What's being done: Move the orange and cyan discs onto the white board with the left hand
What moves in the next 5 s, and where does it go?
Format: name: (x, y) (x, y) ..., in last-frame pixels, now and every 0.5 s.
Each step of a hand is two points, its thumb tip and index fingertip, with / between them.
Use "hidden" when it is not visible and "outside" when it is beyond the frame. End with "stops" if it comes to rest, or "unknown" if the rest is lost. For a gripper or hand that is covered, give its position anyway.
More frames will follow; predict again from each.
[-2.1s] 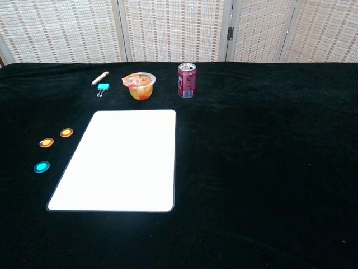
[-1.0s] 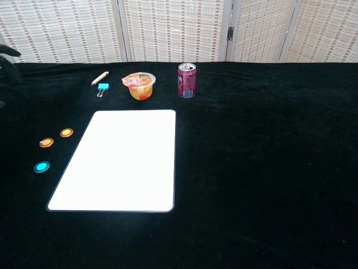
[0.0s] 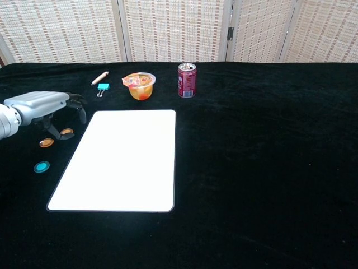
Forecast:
orange disc: (67, 133) (67, 133) (67, 133) (71, 129) (93, 126) (114, 130) (116, 134) stops
orange disc: (46, 143) (46, 143) (46, 143) (46, 143) (46, 143) (46, 143) (46, 143) (46, 143) (46, 143) (53, 139) (76, 131)
left robot hand: (73, 134)/(84, 123) (67, 138)/(75, 128) (68, 138)/(74, 128) (71, 134)/(78, 126) (92, 130)/(101, 121) (99, 129)/(109, 119) (68, 134)/(79, 123) (49, 145)/(59, 134) (46, 149)/(54, 138) (51, 144)/(59, 134) (75, 137)/(84, 127)

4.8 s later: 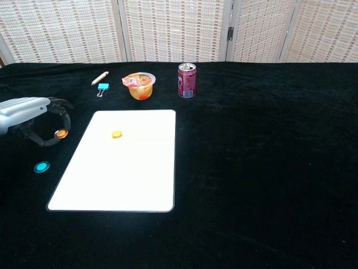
orange disc: (61, 134) (100, 128) (98, 131) (101, 134) stops
cyan disc: (42, 167) (42, 167) (42, 167) (42, 167) (42, 167) (42, 167) (42, 166) (42, 166) (42, 164) (76, 140) (93, 150)
left robot hand: (59, 140)/(68, 129) (98, 133)/(107, 124) (96, 136)/(104, 128) (91, 132)/(105, 113) (34, 138)/(44, 127) (29, 166)/(40, 154) (39, 173)/(53, 159) (39, 174)/(51, 161) (39, 171)/(49, 159) (74, 146)/(84, 136) (91, 157)/(102, 147)

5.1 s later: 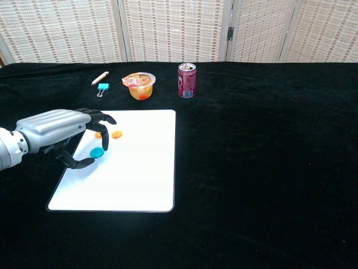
cyan disc: (97, 152) (103, 156) stops
cyan disc: hidden hidden hidden hidden hidden hidden hidden hidden (0, 189) (54, 152) (94, 149)
left robot hand: (94, 160)/(105, 150) (95, 160)/(109, 146) (57, 147)/(72, 130) (4, 171)/(20, 156) (0, 190)/(5, 174) (0, 200)/(3, 185) (0, 203)/(3, 188) (0, 204)/(1, 189) (0, 197)/(5, 183) (49, 161)/(63, 148) (90, 156)/(102, 146)

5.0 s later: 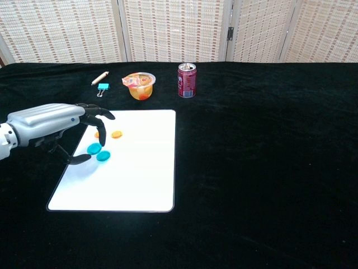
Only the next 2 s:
cyan disc: (94, 149) (89, 152) (89, 153) (90, 157) (90, 157)
left robot hand: (90, 156)/(102, 146) (86, 159)/(97, 149) (86, 160)/(97, 150) (86, 156)/(100, 142) (50, 112)/(65, 91)

